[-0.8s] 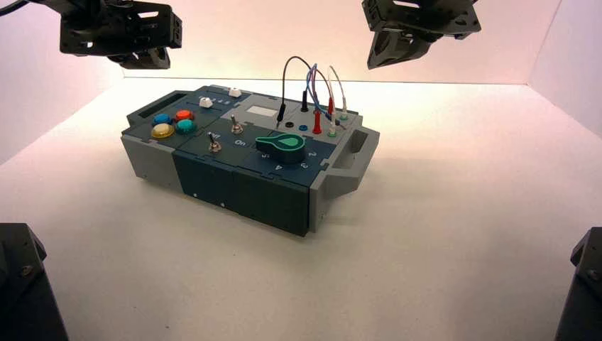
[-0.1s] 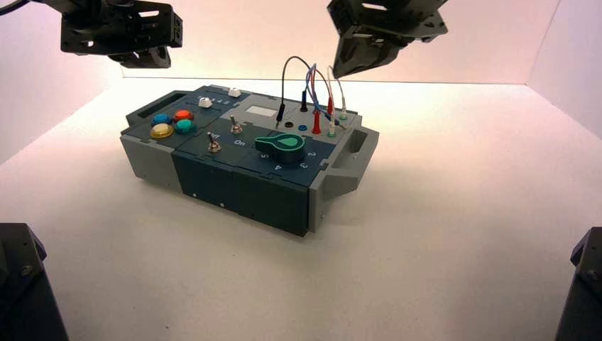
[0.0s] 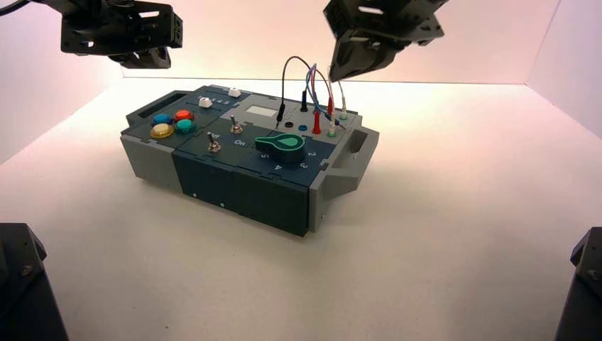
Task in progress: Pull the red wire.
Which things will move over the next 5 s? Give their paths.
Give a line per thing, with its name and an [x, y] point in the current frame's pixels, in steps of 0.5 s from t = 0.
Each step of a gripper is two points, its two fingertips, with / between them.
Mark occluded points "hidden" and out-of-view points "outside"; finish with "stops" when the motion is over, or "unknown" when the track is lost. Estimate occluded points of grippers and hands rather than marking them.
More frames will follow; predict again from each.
robot's right gripper: [336, 72]/[336, 72] [320, 108]/[320, 108] [307, 115]/[308, 115] [310, 115]/[310, 115] [309, 115]/[324, 113] [302, 117]/[330, 113] [306, 112]/[338, 109] [297, 109]/[328, 106] [300, 115]/[331, 112] [315, 115]/[320, 114] [314, 90]/[319, 89]

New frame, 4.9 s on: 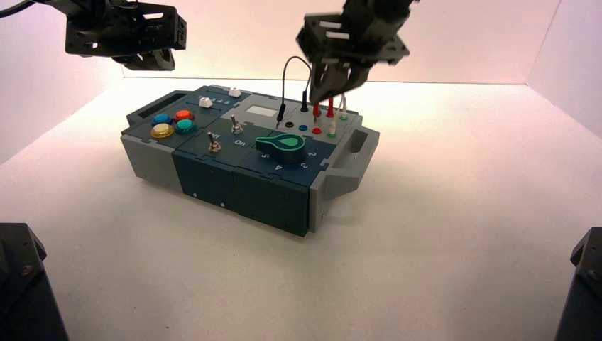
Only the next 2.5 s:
robot's right gripper: [315, 100]/[320, 100] [311, 80]/[323, 79] [301, 41]/[338, 45] outside/[433, 2] [414, 21]/[454, 27] [405, 59]/[443, 62]

